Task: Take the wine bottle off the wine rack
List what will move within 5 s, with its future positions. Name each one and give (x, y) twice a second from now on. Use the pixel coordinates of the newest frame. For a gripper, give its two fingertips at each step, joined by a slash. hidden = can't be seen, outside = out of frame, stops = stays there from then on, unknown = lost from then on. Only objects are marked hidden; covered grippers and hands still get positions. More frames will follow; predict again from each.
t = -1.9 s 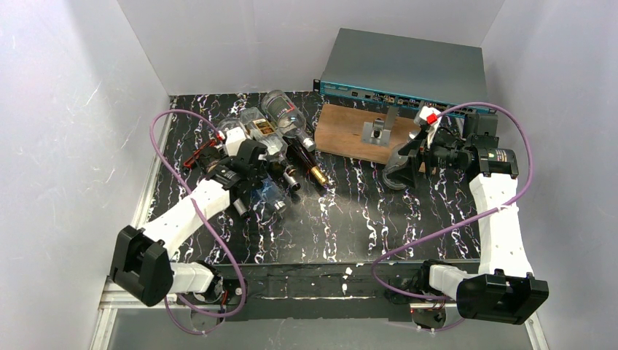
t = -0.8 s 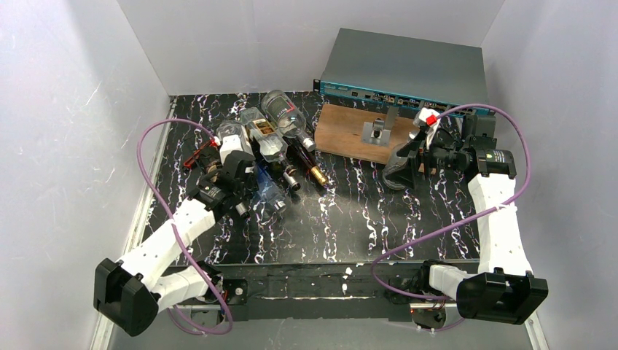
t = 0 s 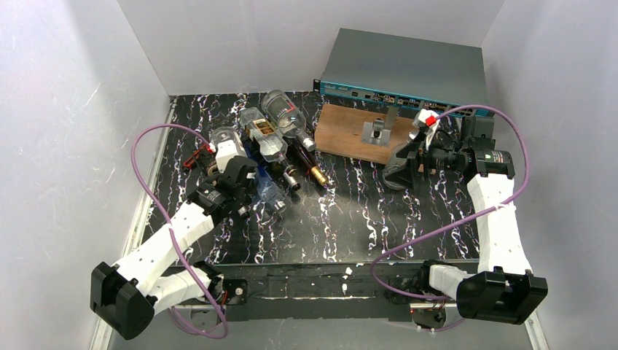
clear round glass bottle: (233, 153) (236, 154) (241, 156) (245, 158) (249, 159) (253, 157) (269, 157) (295, 162) (317, 173) (330, 181) (336, 189)
robot's left gripper: (237, 185)/(248, 182) (244, 187)/(255, 185) (246, 195)/(257, 193) (252, 199)/(264, 197) (255, 199)/(266, 198) (258, 197)/(270, 196) (275, 194)/(287, 195) (300, 203)/(311, 204) (318, 212)/(329, 214) (328, 220)/(339, 222) (336, 228)/(346, 227)
robot's right gripper: (385, 175)/(397, 155) (385, 175)/(396, 154) (384, 177)/(395, 157) (384, 180)/(395, 160) (357, 198)/(362, 175) (333, 201)/(336, 177) (343, 201)/(348, 177) (352, 206)/(357, 182) (343, 214)/(349, 191) (345, 214)/(353, 191) (347, 217)/(356, 194)

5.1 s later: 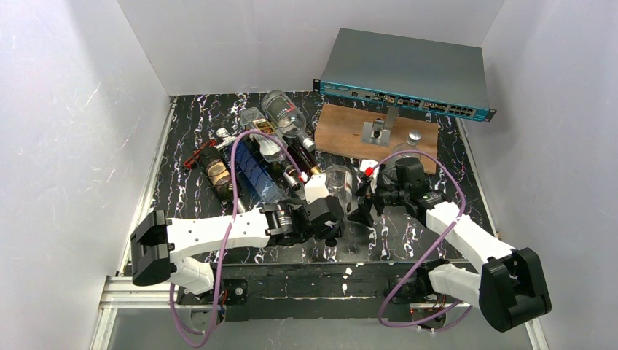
clear round glass bottle: (337, 190) (332, 198) (333, 201) (333, 204) (332, 201) (331, 197) (333, 193) stops
robot's left gripper: (335, 227)/(345, 227) (337, 228)/(346, 223) (342, 228)/(349, 220) (344, 224)/(350, 214) (346, 211)/(352, 194) (339, 210)/(346, 190) (333, 208)/(342, 183) (313, 201)/(325, 186) (276, 193)/(300, 197) (246, 194)/(272, 197) (244, 193)/(271, 197)
robot's right gripper: (347, 216)/(356, 194) (354, 224)/(360, 200) (356, 225)/(361, 200) (356, 225)/(360, 200) (355, 226)/(360, 201) (355, 221)/(359, 195) (358, 215)/(358, 186) (356, 199)/(356, 170) (344, 181)/(344, 154) (333, 182)/(333, 159) (333, 174)/(332, 164)

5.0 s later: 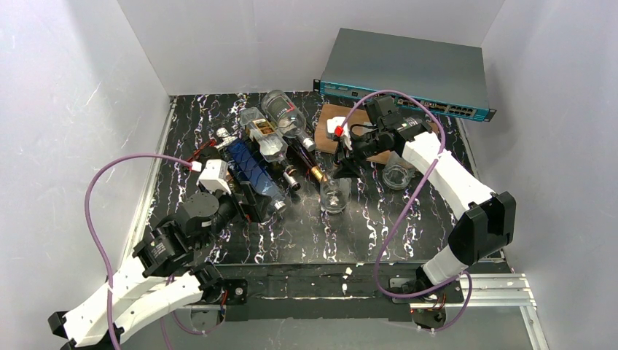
clear round glass bottle: (335, 189) (339, 189) (353, 179) (369, 167) (371, 166) stops
robot's left gripper: (243, 193)/(270, 197) (243, 195)/(270, 198) (242, 196)/(269, 199) (241, 197)/(268, 200) (243, 196)/(270, 198) (244, 197)/(270, 198) (248, 198)/(273, 199) (251, 199)/(275, 198) (238, 196)/(266, 197) (233, 189)/(264, 190) (227, 190)/(257, 189)
robot's right gripper: (333, 177)/(332, 162) (337, 175)/(336, 165) (362, 151)/(366, 142) (367, 147)/(373, 139) (371, 144)/(377, 137) (373, 142)/(381, 135) (373, 136)/(388, 123) (373, 132)/(393, 113) (369, 133)/(385, 109) (319, 163)/(325, 133) (289, 172)/(300, 148)

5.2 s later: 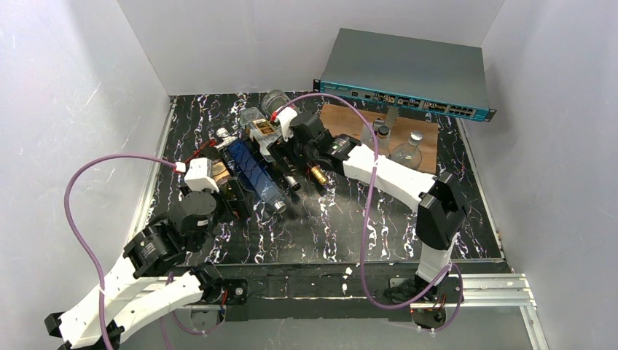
clear square bottle with gold label: (265, 134) (265, 134) (265, 134) (265, 134) (265, 133) (263, 133) (261, 136) (259, 145) (259, 152) stops
robot's left gripper: (223, 193)/(253, 192) (219, 194)/(249, 193) (220, 194)/(250, 194) (220, 194)/(250, 194) (222, 194)/(252, 194) (223, 194)/(253, 194) (225, 192)/(255, 196) (250, 185)/(268, 213) (261, 167)/(272, 194) (261, 156)/(269, 184) (265, 148)/(271, 176)
robot's right gripper: (278, 164)/(299, 147) (277, 166)/(292, 157) (279, 165)/(291, 157) (281, 164)/(289, 159) (282, 163)/(290, 158) (282, 162)/(290, 156) (281, 162)/(289, 155) (282, 169)/(289, 163) (284, 172)/(291, 166) stops

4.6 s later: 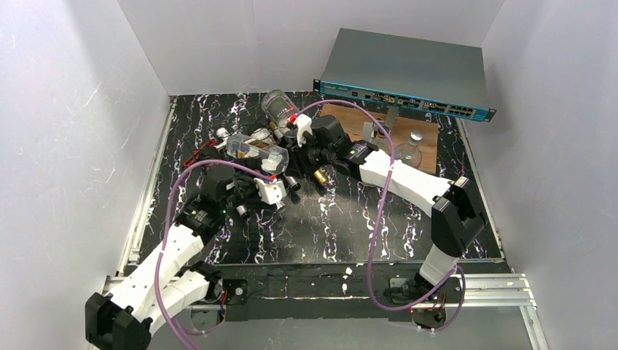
clear square bottle with gold label: (261, 154) (263, 153) (262, 154) (262, 151) (266, 150) (280, 157) (303, 170) (316, 182) (328, 193) (327, 198) (324, 201)
robot's left gripper: (261, 157)/(269, 185) (265, 148)/(271, 176) (268, 144)/(273, 172) (268, 145)/(272, 164) (268, 141)/(272, 161) (272, 144)/(275, 164) (292, 150)/(294, 170) (319, 165)/(320, 185) (337, 176)/(340, 197) (340, 185)/(344, 205) (338, 191)/(345, 210)
robot's right gripper: (286, 171)/(292, 166) (286, 171)/(293, 166) (286, 171)/(292, 167) (285, 167)/(291, 162) (284, 163)/(291, 158) (288, 166)/(294, 161) (308, 174)/(314, 168) (335, 190)/(341, 182) (354, 199)/(360, 190) (357, 204)/(363, 195) (356, 206)/(361, 198)

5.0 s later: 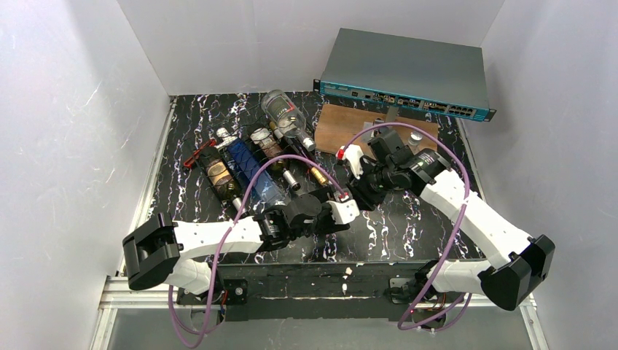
clear square bottle with gold label: (324, 201) (323, 203) (321, 204) (318, 205) (317, 205) (316, 205) (316, 205) (316, 205) (320, 203) (326, 201) (353, 195)
robot's left gripper: (336, 193)/(343, 212) (333, 192)/(341, 211) (328, 191)/(337, 209) (322, 191)/(332, 209) (319, 192)/(330, 209) (320, 193)/(331, 211) (319, 194)/(330, 212) (320, 195)/(331, 212) (320, 195)/(331, 212) (316, 193)/(334, 218) (305, 192)/(325, 216)
robot's right gripper: (354, 208)/(358, 200) (344, 211)/(353, 193) (343, 201)/(350, 177) (349, 209)/(343, 178) (341, 207)/(333, 179) (336, 198)/(332, 183) (338, 197)/(335, 182) (337, 196)/(334, 183) (336, 193)/(334, 183) (345, 189)/(344, 178) (368, 181)/(369, 171)

